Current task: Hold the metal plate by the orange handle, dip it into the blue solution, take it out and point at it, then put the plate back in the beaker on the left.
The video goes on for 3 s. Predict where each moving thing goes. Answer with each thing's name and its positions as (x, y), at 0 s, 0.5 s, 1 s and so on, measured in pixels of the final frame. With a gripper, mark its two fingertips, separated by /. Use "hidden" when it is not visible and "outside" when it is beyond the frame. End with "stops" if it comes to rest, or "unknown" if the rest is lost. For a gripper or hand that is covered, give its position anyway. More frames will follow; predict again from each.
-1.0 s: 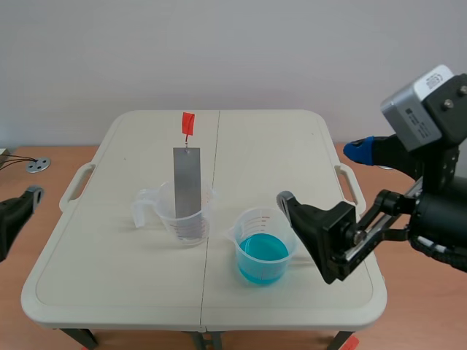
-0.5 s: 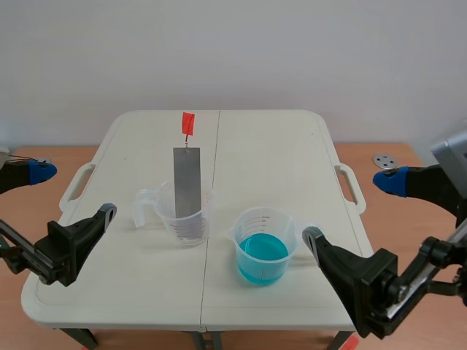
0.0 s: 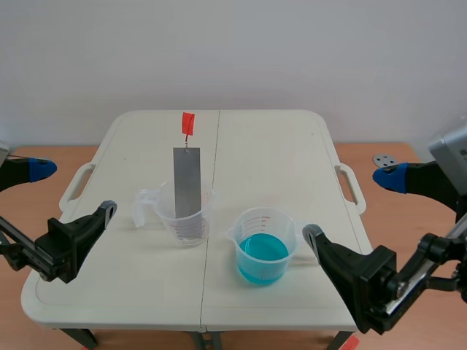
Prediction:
robot's right gripper: (319, 227)/(384, 180) (319, 226)/(384, 179) (318, 207)/(384, 161) (318, 207)/(384, 161) (318, 211)/(384, 165) stops

